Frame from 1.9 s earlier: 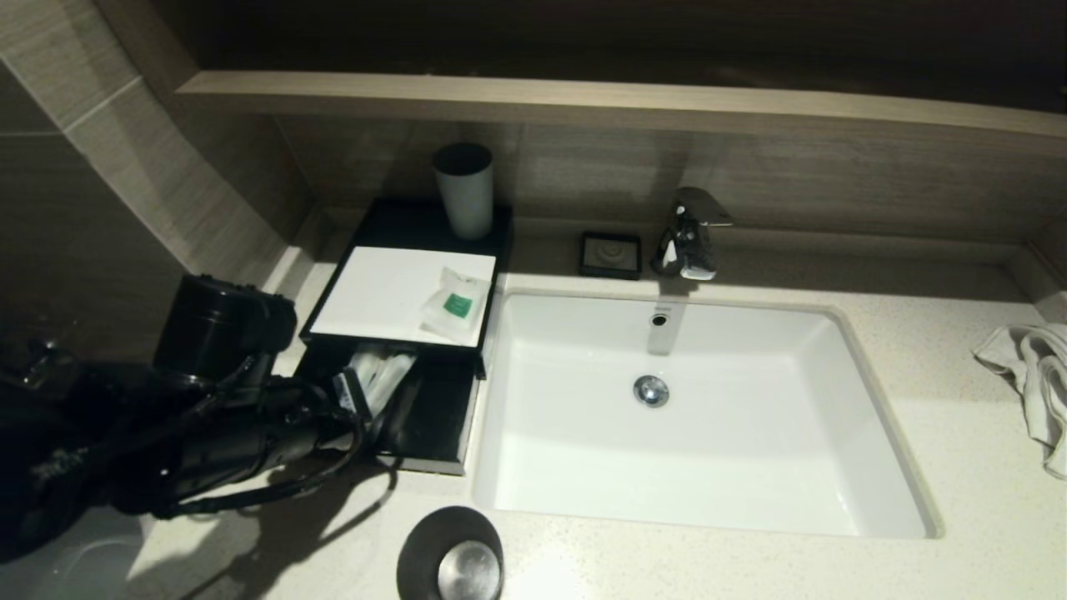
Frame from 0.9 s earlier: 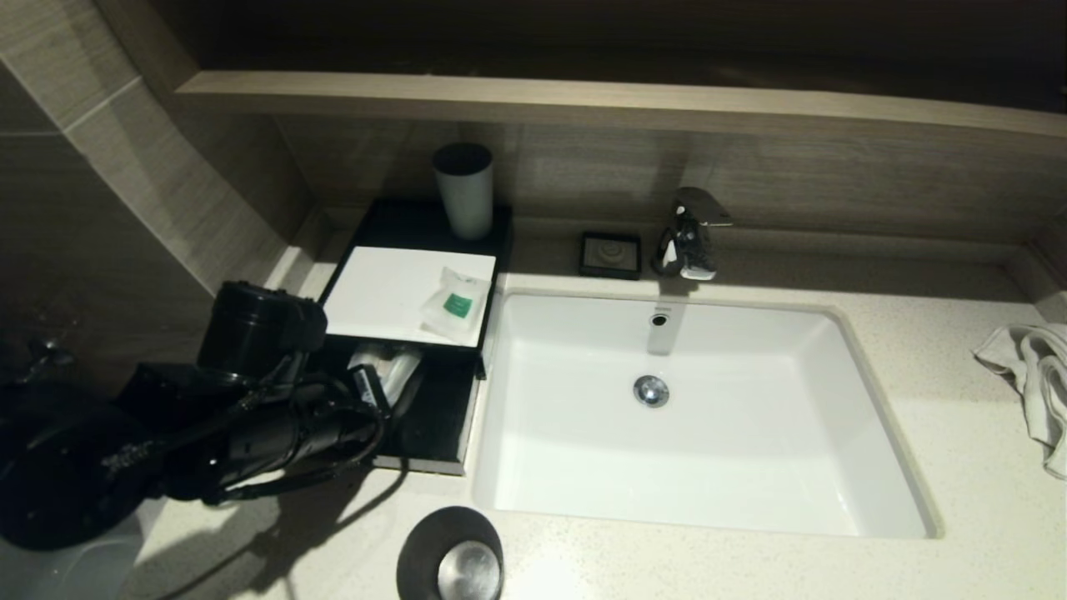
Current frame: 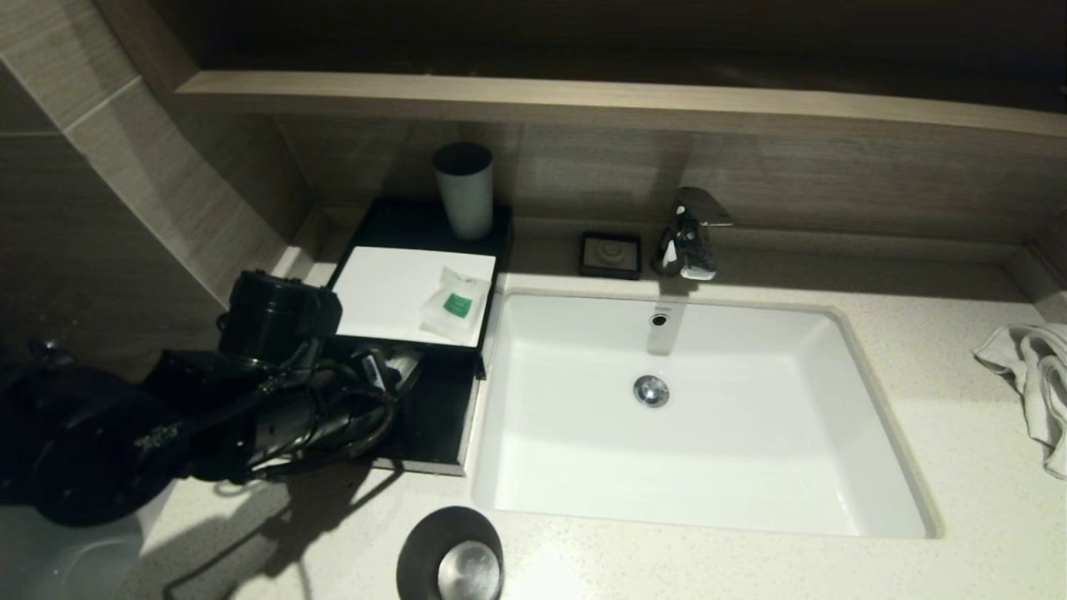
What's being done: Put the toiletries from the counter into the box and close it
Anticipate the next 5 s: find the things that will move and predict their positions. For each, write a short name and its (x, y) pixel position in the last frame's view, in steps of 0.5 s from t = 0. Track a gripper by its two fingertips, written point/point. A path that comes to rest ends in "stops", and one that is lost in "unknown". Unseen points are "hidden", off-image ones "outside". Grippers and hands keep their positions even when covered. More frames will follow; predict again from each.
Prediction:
robot's left gripper: (348, 395)/(395, 375) (334, 378)/(404, 346) (304, 376)/(390, 342) (274, 343)/(338, 323) (224, 329)/(227, 328) (199, 362)/(202, 362) (204, 396)/(207, 396) (217, 415)/(219, 415) (211, 424)/(214, 424) (188, 432)/(234, 432) (172, 442)/(250, 446)

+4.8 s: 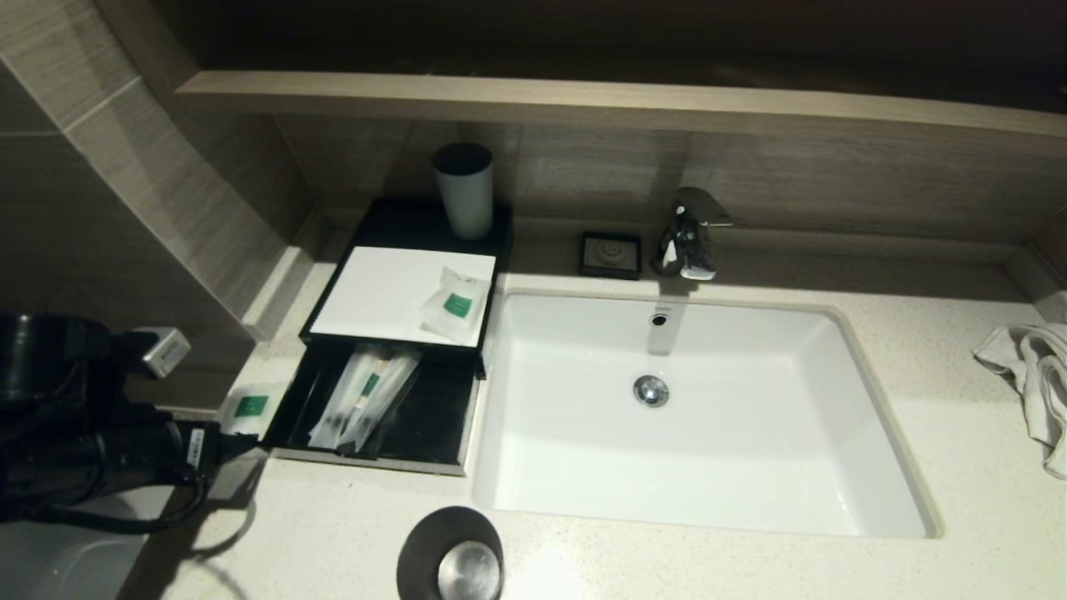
small white packet with green label: (248, 413) (248, 413) (248, 413) (248, 412) (247, 411) (245, 409) (238, 392) (232, 358) (241, 332) (279, 326) (333, 352)
robot's left gripper: (177, 442)/(245, 445) (172, 446)/(256, 452) (177, 438)/(263, 445) (182, 434)/(268, 441) (194, 436)/(263, 441) (227, 440)/(229, 440) (224, 420)/(227, 420) (216, 384)/(219, 384) (222, 354)/(224, 354) (280, 348)/(282, 348) (328, 374)/(331, 374)

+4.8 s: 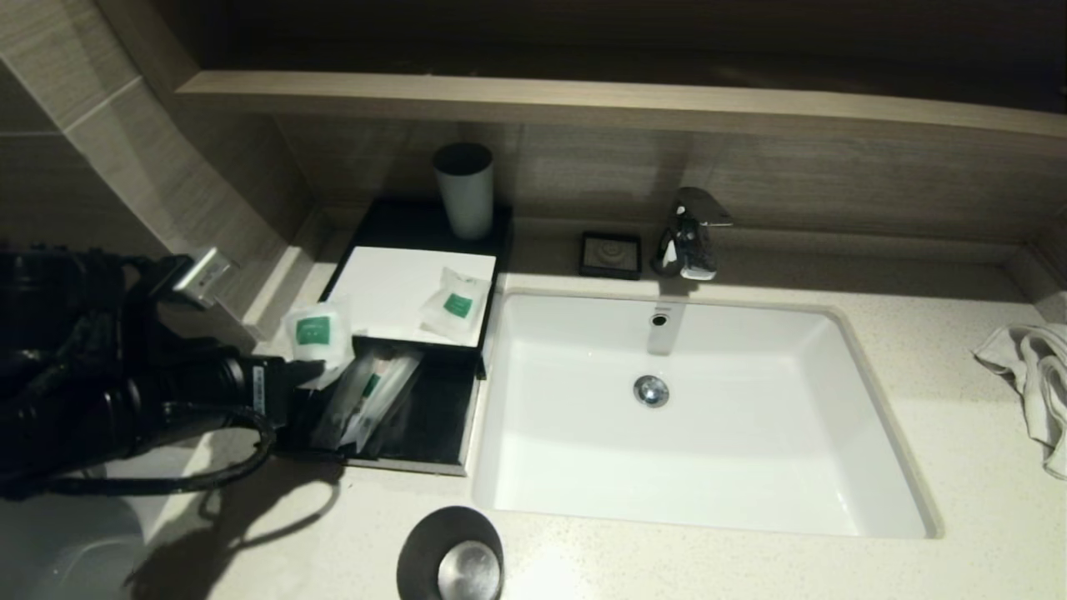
small white packet with green label: (317, 340) (357, 371) (378, 384) (387, 387) (394, 389) (404, 397) (410, 405) (412, 414) (421, 417) (430, 413) (437, 405)
robot's left gripper: (313, 366)/(315, 366) (350, 397)/(352, 397) (376, 410)/(378, 410) (381, 408)/(383, 408) (392, 412)/(395, 412) (402, 415)/(405, 415) (406, 422)/(408, 422) (406, 428)/(408, 428) (414, 439)/(416, 439) (429, 430)/(431, 430) (436, 423)/(438, 423)

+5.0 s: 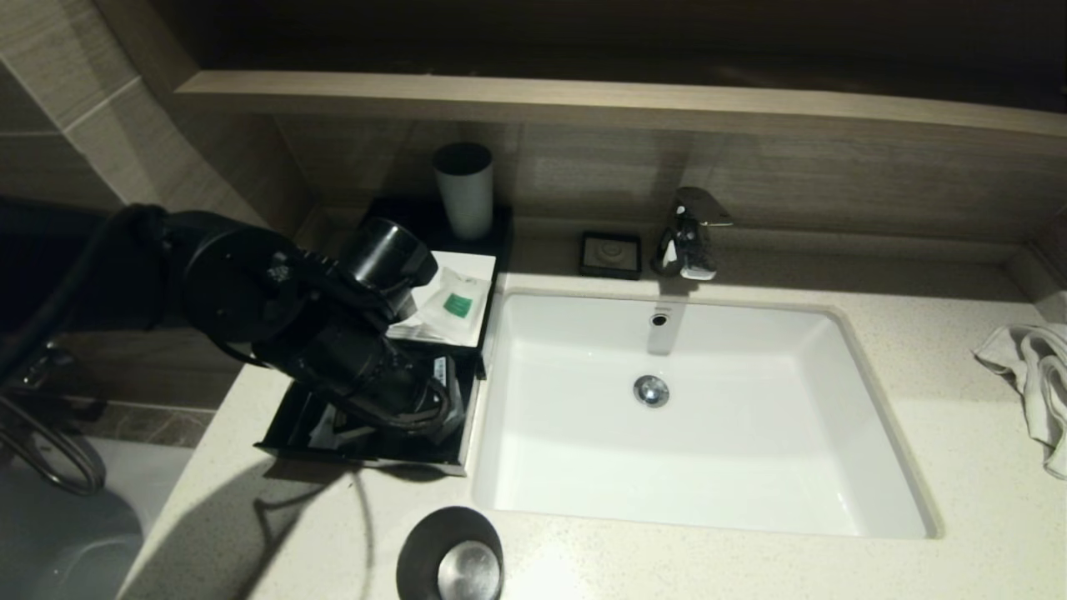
small white packet with green label: (437, 405) (438, 386) (438, 377) stops
robot's left gripper: (436, 423)/(438, 423) (436, 402)/(438, 401) (436, 391)/(438, 390) (437, 384)/(439, 383) (431, 380)/(437, 379) (407, 380)/(462, 369) (384, 381)/(461, 365) (367, 364)/(455, 344) (393, 331)/(433, 321) (418, 317)/(420, 316) (424, 310)/(426, 310)

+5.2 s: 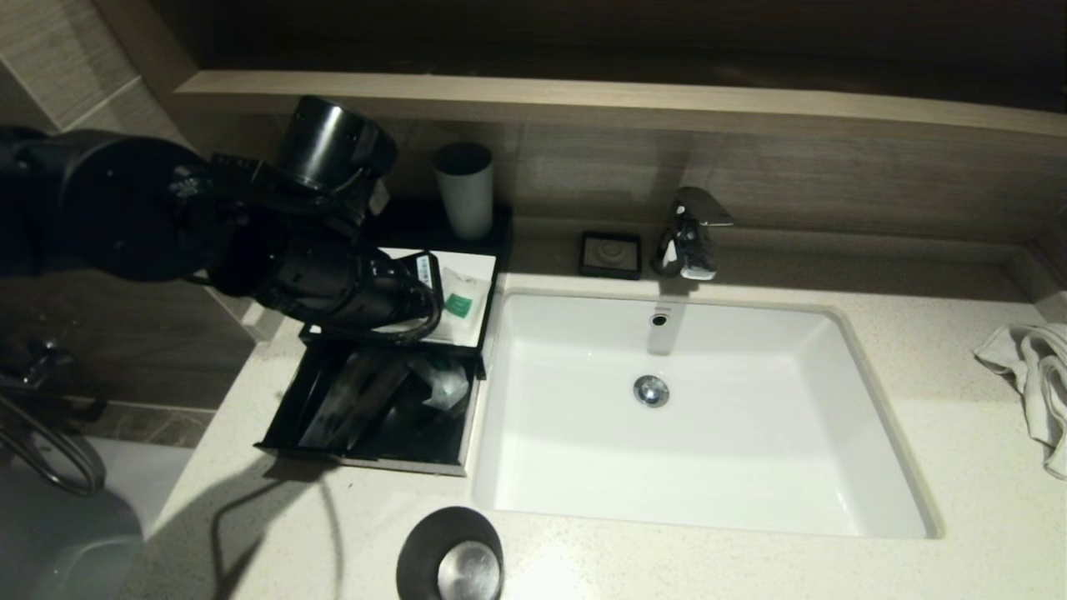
small white packet with green label: (455, 303) (455, 303) (455, 303) (455, 303) (457, 305) (460, 305) (463, 304) (460, 305) (439, 300) (426, 324) (416, 359)
robot's left gripper: (423, 309)/(425, 309) (402, 312)/(445, 303) (394, 317)/(465, 302) (400, 318)/(479, 301) (402, 319)/(484, 301) (403, 318)/(485, 300) (429, 311)/(462, 303) (439, 311)/(442, 310) (418, 295)/(420, 294) (393, 323)/(395, 322) (383, 379)/(385, 378)

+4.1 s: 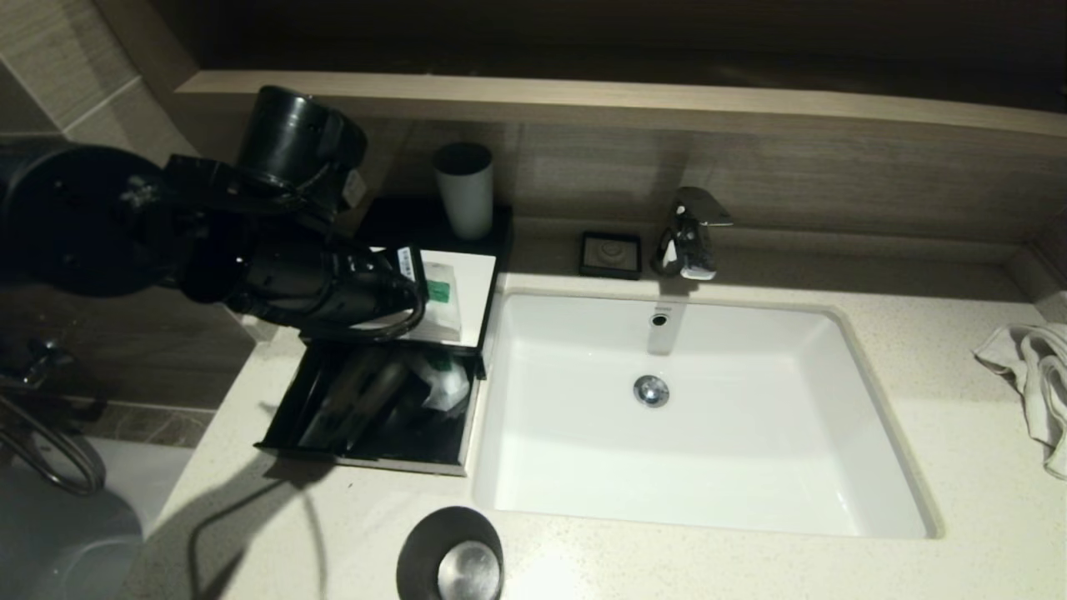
small white packet with green label: (433, 298) (423, 333) (413, 369) (407, 401) (416, 421) (424, 430) (433, 419) (436, 407) (437, 399) (440, 395) (441, 390)
robot's left gripper: (410, 300)/(413, 299) (390, 337)/(392, 336) (380, 390)/(382, 389) (375, 418)/(377, 417) (386, 443)/(388, 442) (394, 456)/(397, 456) (407, 442)/(409, 441) (408, 426)/(410, 426) (409, 416)/(411, 416) (397, 416)/(425, 407) (367, 412)/(437, 388)

